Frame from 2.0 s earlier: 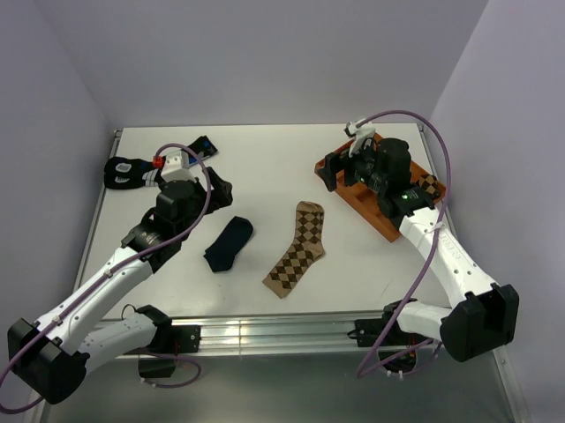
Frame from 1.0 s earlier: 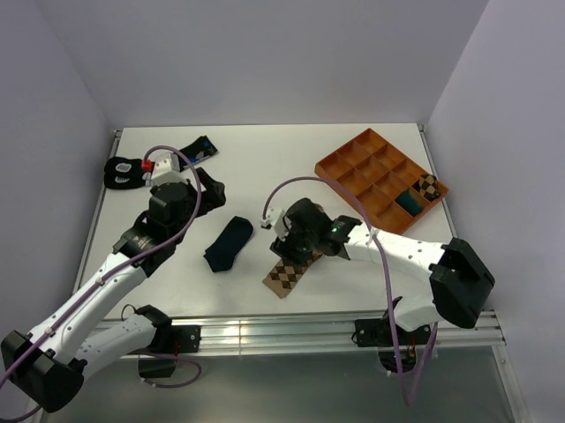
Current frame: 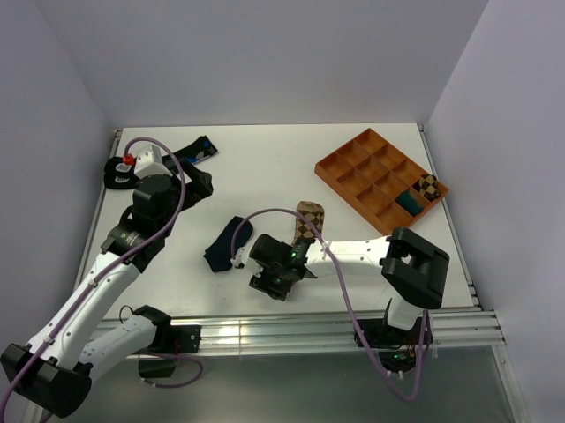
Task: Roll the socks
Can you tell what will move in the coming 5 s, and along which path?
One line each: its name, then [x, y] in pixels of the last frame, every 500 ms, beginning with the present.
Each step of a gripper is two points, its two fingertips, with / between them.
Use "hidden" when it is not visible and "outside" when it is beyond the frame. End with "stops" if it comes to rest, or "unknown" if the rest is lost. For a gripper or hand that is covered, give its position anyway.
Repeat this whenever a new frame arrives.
brown argyle sock: [298, 250] [298, 247] [294, 245] [290, 243] [292, 239] [293, 242] [295, 242] [295, 239] [295, 237] [302, 236] [304, 238]
robot's left gripper: [181, 188]/[207, 174] [181, 187]/[208, 174] [175, 191]/[201, 177] [178, 204]/[200, 190] [219, 217]/[235, 211] [222, 220]/[239, 215] [207, 196]/[224, 188] [207, 197]/[224, 189] [209, 202]/[225, 195] [235, 229]/[244, 228] [274, 250]/[284, 257]
robot's right gripper: [273, 297]/[277, 285] [270, 286]/[272, 281] [255, 272]/[255, 272] [259, 272]/[259, 272] [286, 278]/[286, 277] [288, 285]/[289, 272] [282, 291]/[283, 278] [282, 293]/[284, 278] [286, 278]/[286, 276] [294, 272]/[295, 271] [298, 275]/[299, 274]

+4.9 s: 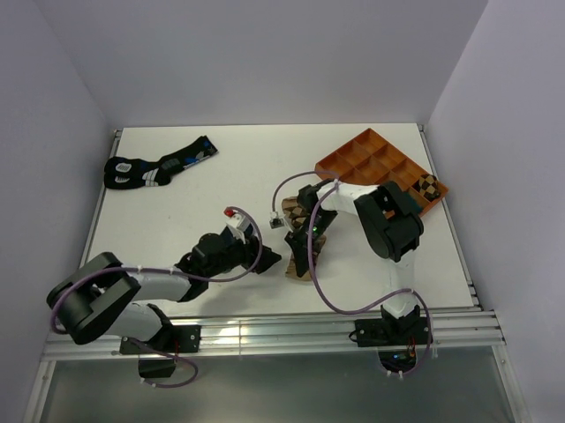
robot's left gripper: [271, 249]/[280, 255] [290, 259]/[297, 267] [295, 261]/[301, 269] [296, 263]/[301, 270] [296, 267]/[300, 272] [303, 269]/[303, 269] [307, 267]/[307, 267] [307, 265]/[307, 265] [305, 263]/[305, 263] [302, 263]/[302, 263] [304, 268]/[304, 268]
robot's right gripper: [298, 275]/[298, 274] [300, 274]/[300, 273] [301, 273]/[302, 272] [303, 272]/[303, 272] [304, 272]/[304, 272] [304, 271]/[305, 269] [309, 251]/[314, 245] [315, 238]/[316, 237] [307, 233]/[308, 231] [310, 226]/[316, 222] [328, 233]/[332, 227]

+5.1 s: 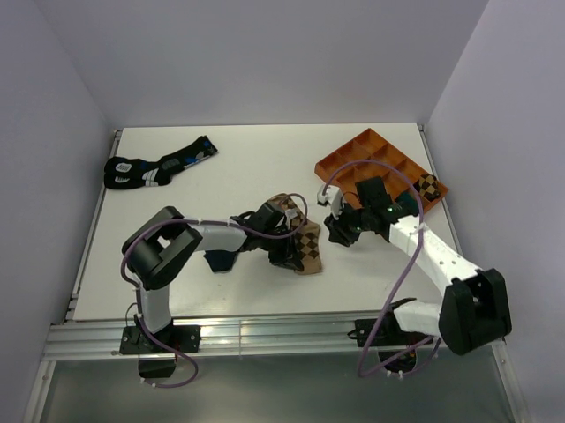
robot's left gripper: [302, 269]/[302, 269] [303, 270]/[303, 270] [302, 271]/[302, 271] [301, 270]/[301, 270] [295, 269]/[300, 267] [284, 259]/[290, 257] [294, 250]/[300, 252] [304, 254]/[310, 258] [309, 263]/[315, 269] [311, 262]/[318, 268] [317, 263]/[318, 264]
robot's right gripper: [329, 239]/[333, 232] [315, 277]/[314, 264] [312, 277]/[310, 264] [311, 274]/[310, 266] [309, 272]/[309, 270] [315, 273]/[315, 271] [316, 272]/[316, 271] [318, 272]/[318, 271] [320, 270]/[321, 269] [322, 268]/[323, 268] [325, 268]/[325, 267]

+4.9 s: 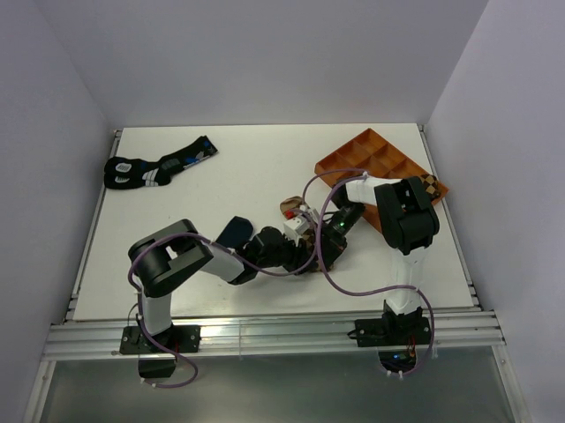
robot's left gripper: [315, 262]/[317, 264] [319, 264]/[319, 264] [319, 264]/[319, 264] [314, 269]/[314, 269] [311, 270]/[311, 270] [311, 272]/[311, 272] [312, 271]/[312, 271] [305, 268]/[310, 266] [304, 265]/[311, 262] [303, 263]/[305, 262] [284, 261]/[291, 259]
robot's right gripper: [324, 268]/[324, 267] [326, 267]/[328, 262] [334, 250]/[340, 241] [339, 250]/[345, 239] [328, 274]/[329, 259] [321, 280]/[320, 265] [317, 280]/[316, 269] [317, 278]/[317, 273] stops

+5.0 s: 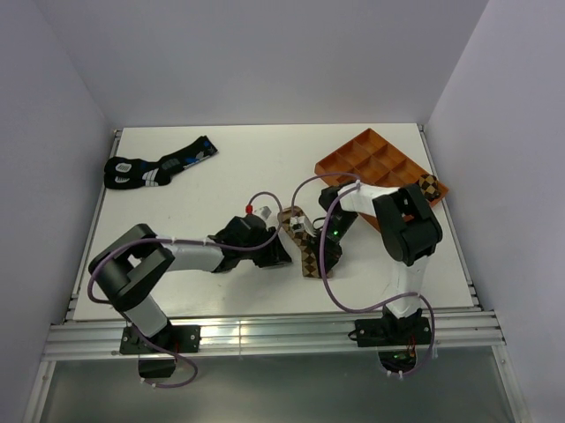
brown argyle sock: [306, 241] [307, 241] [308, 241] [308, 242] [307, 243] [306, 249] [304, 252] [304, 252] [302, 252] [299, 249] [296, 247]
robot's left gripper: [283, 261]/[290, 259] [291, 256]/[300, 260] [306, 260]/[314, 267] [312, 265]/[317, 270] [322, 268]/[322, 268] [321, 271]/[321, 271] [310, 275]/[310, 275] [307, 275]/[307, 275] [305, 275]/[305, 275] [303, 276]/[304, 275] [291, 265]/[295, 264]
robot's right gripper: [321, 275]/[321, 273] [320, 275]/[321, 274] [320, 275]/[321, 273] [321, 275]/[321, 273] [323, 273]/[327, 266] [329, 249]/[336, 240] [337, 255]/[341, 241] [326, 288]/[324, 270] [316, 288]/[313, 274] [311, 281]/[309, 275] [306, 279]/[306, 273]

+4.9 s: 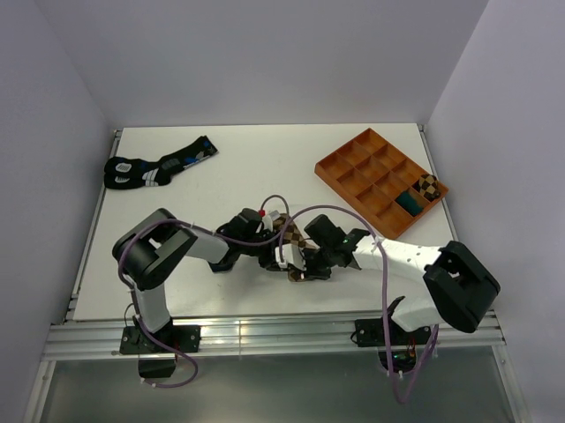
brown argyle sock: [297, 247] [295, 247] [298, 248] [303, 252] [303, 253] [303, 253] [303, 253] [303, 253] [303, 254] [303, 255] [306, 257]
robot's left gripper: [294, 268]/[297, 266] [278, 260]/[282, 259] [291, 256]/[297, 259] [298, 254]/[305, 260] [305, 262]/[311, 268] [309, 265]/[312, 268] [303, 262]/[310, 268] [307, 267]/[313, 273] [313, 271]/[313, 271] stops
robot's right gripper: [306, 279]/[306, 273] [309, 276]/[308, 271] [312, 273]/[312, 270] [313, 275]/[313, 273] [315, 276]/[316, 274] [316, 276]/[316, 275] [315, 276]/[315, 275] [315, 276]/[315, 275] [315, 275]/[316, 274] [314, 265]/[316, 259] [329, 265]/[331, 255]

